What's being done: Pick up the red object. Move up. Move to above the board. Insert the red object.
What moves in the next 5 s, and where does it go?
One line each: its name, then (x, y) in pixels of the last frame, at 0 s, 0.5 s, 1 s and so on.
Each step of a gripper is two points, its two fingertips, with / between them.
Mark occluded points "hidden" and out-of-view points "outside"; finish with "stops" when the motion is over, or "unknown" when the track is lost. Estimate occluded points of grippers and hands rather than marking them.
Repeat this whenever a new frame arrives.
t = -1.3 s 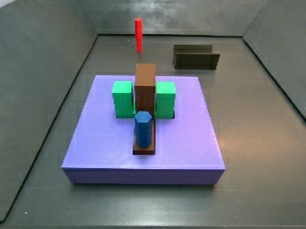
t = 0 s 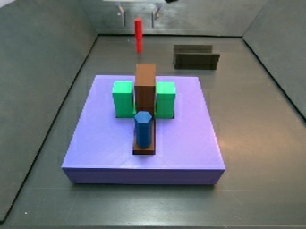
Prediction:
red peg: (139, 35) (139, 35) (139, 35) (139, 32) (138, 26) (138, 20) (138, 16) hidden hidden hidden hidden
gripper: (152, 26)/(125, 25) (150, 34)/(124, 33) (144, 34)/(132, 34) (145, 34)/(133, 34) (143, 35)/(131, 34) (144, 25)/(132, 25) outside outside outside outside outside

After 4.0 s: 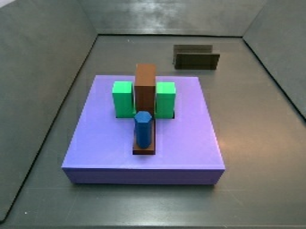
red peg: hidden hidden hidden (148, 6) (146, 32) (144, 53) (145, 65) (146, 71) (146, 75) (145, 78) (144, 80)
gripper: outside outside outside outside (163, 33)/(141, 32) (155, 52)/(135, 52) (154, 65)/(135, 65) (156, 71)/(138, 71) (156, 73)/(137, 72) (153, 76)/(135, 74) (153, 79)/(136, 77)

